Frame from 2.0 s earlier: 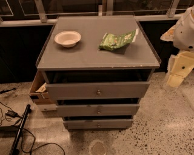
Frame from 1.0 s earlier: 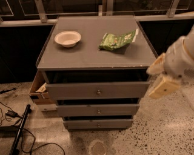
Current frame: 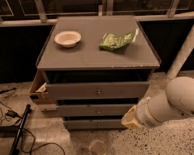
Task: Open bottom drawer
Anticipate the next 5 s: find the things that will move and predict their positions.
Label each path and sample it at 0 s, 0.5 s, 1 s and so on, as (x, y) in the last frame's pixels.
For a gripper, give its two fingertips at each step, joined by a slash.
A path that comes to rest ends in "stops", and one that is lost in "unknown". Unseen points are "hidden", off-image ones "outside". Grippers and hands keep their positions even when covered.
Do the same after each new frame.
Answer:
robot gripper with yellow fingers: (122, 120)/(122, 123) (123, 126)/(123, 130) (126, 133)/(126, 136) (128, 135)/(127, 139) (125, 139)/(126, 142) (123, 138)/(123, 141) (118, 134)/(118, 137) (118, 133)/(118, 135) (119, 131)/(119, 134) (119, 128)/(118, 141) (119, 124)/(118, 146)

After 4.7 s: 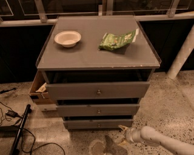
robot gripper with yellow fingers: (119, 126)/(118, 144) (120, 123)/(118, 147) (118, 120)/(117, 147) (116, 118)/(114, 144) (115, 117)/(113, 142) (114, 117)/(112, 140) (114, 117)/(112, 139) (114, 117)/(112, 139) (113, 117)/(113, 140) (113, 118)/(114, 141) (114, 118)/(115, 142)

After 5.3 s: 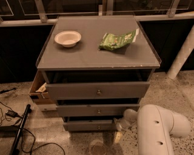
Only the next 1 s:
gray drawer with knob: (98, 124) (98, 127) (98, 130)
robot gripper with yellow fingers: (114, 118)/(116, 143) (115, 123)/(118, 147) (116, 128)/(121, 153)

